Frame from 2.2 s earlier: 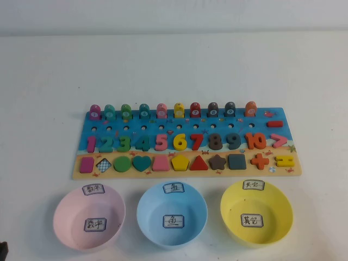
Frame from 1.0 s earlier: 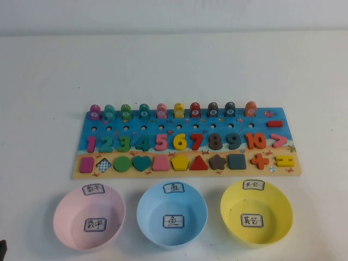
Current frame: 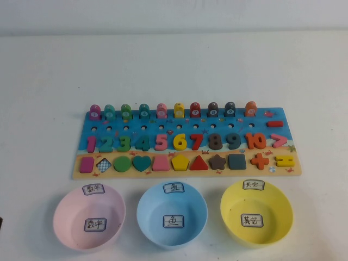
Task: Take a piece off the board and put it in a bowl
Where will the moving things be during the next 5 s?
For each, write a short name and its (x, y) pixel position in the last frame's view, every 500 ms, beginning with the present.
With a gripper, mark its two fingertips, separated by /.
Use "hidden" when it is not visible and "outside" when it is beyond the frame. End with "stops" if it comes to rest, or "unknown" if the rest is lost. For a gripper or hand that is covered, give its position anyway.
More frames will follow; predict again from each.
robot's left gripper: outside outside (43, 186)/(43, 186) (79, 152)/(79, 152) (84, 112)/(84, 112) (82, 100)/(97, 103) (79, 102)/(94, 105) (83, 99)/(97, 102) (85, 104)/(98, 107) stops

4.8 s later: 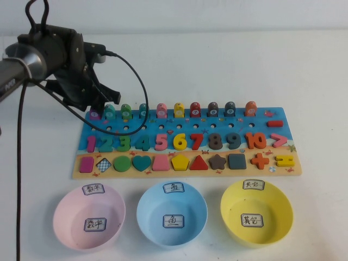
magenta fish piece numbered 1: (95, 112) (94, 111) (95, 112) (92, 108) (89, 105) (82, 99) (62, 103) (69, 169) (137, 205) (158, 208) (165, 211)
robot's left gripper: (87, 106)/(100, 109) (86, 103)/(99, 105) (87, 108)/(100, 110) (89, 108)/(99, 110) (89, 108)/(97, 109) (79, 92)/(88, 94) (50, 94)/(61, 96) (57, 167)/(69, 170) (138, 194)/(148, 199) (156, 206)/(165, 211) (162, 207)/(172, 212)

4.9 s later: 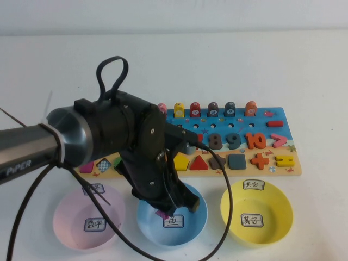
robot's left gripper: (162, 207)/(171, 212) (163, 207)/(174, 213) (157, 190)/(172, 199) (135, 168)/(135, 168) (108, 197)/(108, 198) (107, 211)/(107, 211) (13, 184)/(13, 184) outside outside stops

